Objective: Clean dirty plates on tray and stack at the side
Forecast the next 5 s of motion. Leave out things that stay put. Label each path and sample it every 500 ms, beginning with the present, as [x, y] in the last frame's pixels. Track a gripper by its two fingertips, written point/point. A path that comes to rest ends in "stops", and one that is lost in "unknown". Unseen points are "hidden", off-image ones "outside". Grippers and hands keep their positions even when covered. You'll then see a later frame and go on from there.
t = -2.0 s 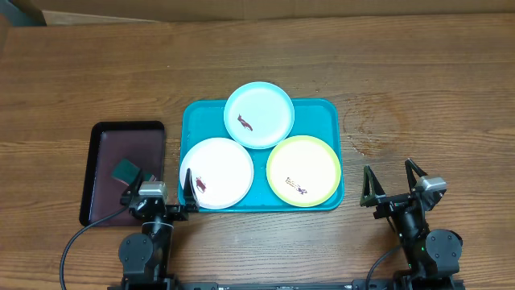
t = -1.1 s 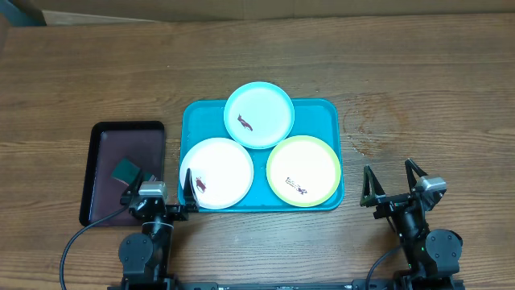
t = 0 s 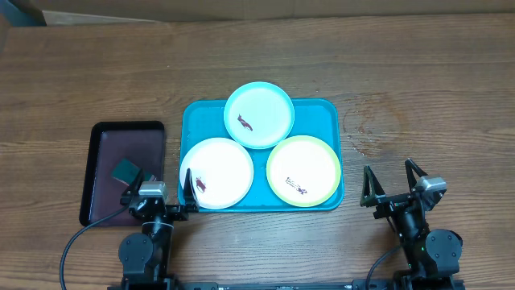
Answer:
robot's left gripper: [145, 171]/[187, 170] [145, 171]/[187, 170] [146, 170]/[188, 170] [160, 161]/[196, 166] [139, 157]/[181, 156] [119, 130]/[162, 113] [123, 156]/[157, 130] [117, 195]/[140, 160] [122, 204]/[140, 170] [131, 191]/[143, 174] [128, 190]/[142, 168]

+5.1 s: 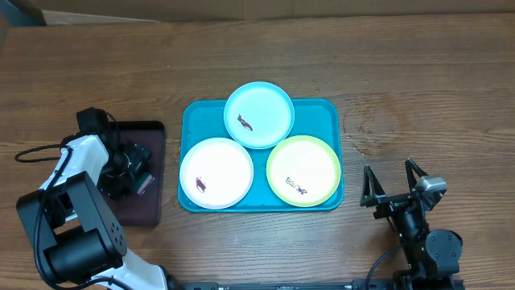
green and pink sponge: [135, 176] [134, 177] [133, 178] [136, 176] [138, 176] [138, 176] [137, 176] [129, 167] [109, 140] [119, 151] [109, 138]
robot's left gripper: [124, 193]/[144, 163] [124, 176]/[127, 172] [125, 197]/[145, 166] [137, 187]/[147, 172] [128, 185]/[140, 166] [125, 191]/[143, 164] [136, 178]/[137, 177] [124, 166]/[125, 165] [107, 141]/[108, 141] [118, 150]/[119, 149] [121, 158]/[122, 158]

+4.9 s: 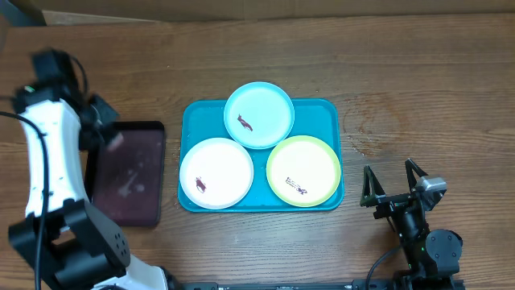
green and pink sponge: [109, 137] [113, 144] [130, 172] [124, 168] [117, 164] [130, 151] [114, 129] [208, 148] [219, 159] [228, 169] [227, 170]
robot's left gripper: [107, 137]/[107, 136] [112, 143]/[113, 142] [127, 171]/[127, 171] [80, 128]/[81, 128] [117, 173]/[118, 173] [127, 152]/[128, 152] [114, 122]/[115, 122] [210, 142]/[210, 142] [223, 155]/[223, 155] [220, 168]/[236, 162] [213, 154]/[234, 146]

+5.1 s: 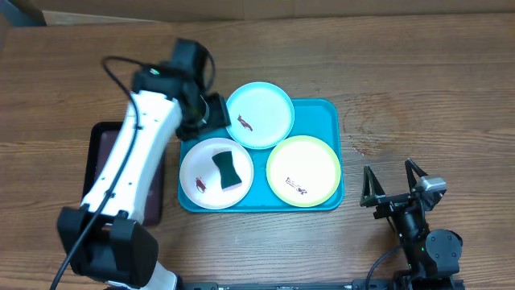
robot's left gripper: [202, 132]/[225, 123] [176, 122]/[216, 105] [176, 118]/[215, 102] [175, 119]/[215, 103] [170, 121]/[210, 105] [167, 123]/[208, 107] [167, 124]/[207, 109] [166, 126]/[207, 110] [168, 127]/[205, 112] [193, 156]/[218, 146] [209, 165]/[230, 156]
robot's right gripper: [367, 167]/[407, 161] [369, 169]/[403, 152] [373, 157]/[409, 141] [320, 95]/[332, 87] [251, 139]/[267, 136] [247, 138]/[264, 136] [244, 153]/[259, 151] [246, 158]/[259, 156] [250, 159]/[256, 158] stops

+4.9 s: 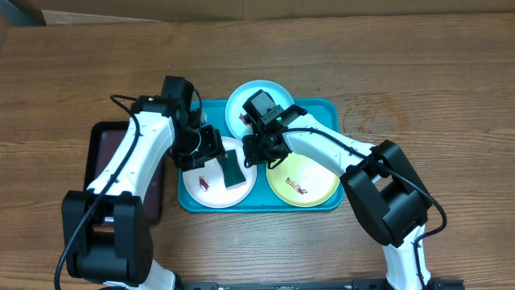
green and pink sponge: [231, 168] [231, 169] [228, 172] [224, 176] [210, 180] [197, 173] [220, 156] [224, 173] [203, 172] [206, 153] [235, 146]
white plate: [220, 172] [220, 172] [220, 172] [220, 172] [217, 173] [222, 166] [223, 160] [224, 154] stops
light blue plate: [261, 114] [261, 114] [261, 114] [261, 114] [261, 114] [265, 110] [269, 106] [274, 103] stops
robot's left gripper: [205, 165]/[226, 156] [222, 165]/[242, 157] [221, 172]/[239, 165] [223, 171]/[224, 171] [206, 175]/[207, 175] [181, 171]/[182, 171] [218, 148]/[218, 148] [220, 167]/[221, 167] [194, 170]/[194, 170] [213, 135]/[213, 135] [233, 138]/[234, 138]
robot's right gripper: [252, 159]/[254, 159] [253, 159]/[254, 159] [252, 160]/[254, 159] [253, 160]/[254, 159] [251, 161]/[252, 161] [257, 161]/[257, 161] [259, 155]/[259, 155] stops

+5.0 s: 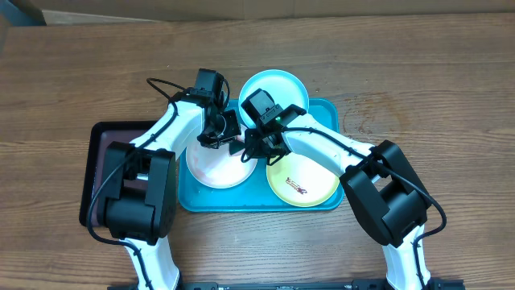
green and pink sponge: [235, 146] [200, 160] [189, 146] [201, 168] [186, 171] [144, 152] [119, 142] stops
white plate: [221, 154] [221, 154] [220, 156] [220, 157] [220, 159] [220, 152] [223, 134] [231, 125] [234, 124] [227, 129] [229, 147]
robot's left gripper: [233, 138]/[234, 138] [191, 155]/[192, 155] [185, 135]/[185, 135] [214, 167]/[215, 167] [179, 176]/[179, 176] [132, 131]/[132, 131] [101, 142]/[101, 142] [108, 140]/[108, 140] stops
robot's right gripper: [259, 151]/[259, 151] [258, 151]/[258, 151] [257, 152]/[257, 152] [257, 153]/[257, 153] [252, 158]/[252, 158] [259, 152]/[259, 152] [258, 125]/[258, 125] [253, 115]/[253, 115] [257, 109]/[257, 109] [247, 115]/[247, 115] [246, 128]/[246, 127]

